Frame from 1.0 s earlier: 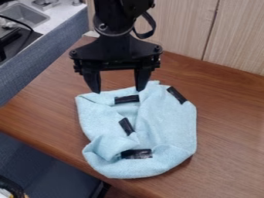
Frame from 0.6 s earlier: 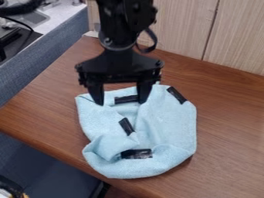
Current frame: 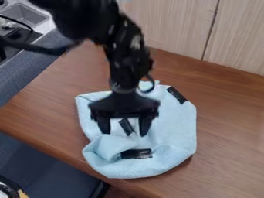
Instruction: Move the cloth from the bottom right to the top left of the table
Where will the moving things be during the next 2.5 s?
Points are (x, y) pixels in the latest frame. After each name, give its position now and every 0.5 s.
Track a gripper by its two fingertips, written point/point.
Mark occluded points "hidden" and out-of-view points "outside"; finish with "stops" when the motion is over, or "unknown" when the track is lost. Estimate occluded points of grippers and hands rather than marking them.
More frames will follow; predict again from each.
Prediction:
light blue cloth with black tape: (138, 130) (135, 125) (126, 108) (116, 90) (109, 80) (106, 82)
black robot gripper: (106, 134)/(143, 136) (103, 141)/(137, 142) (96, 122)/(129, 122) (90, 103)/(120, 102) (83, 87)/(112, 84) (75, 76)/(105, 68)

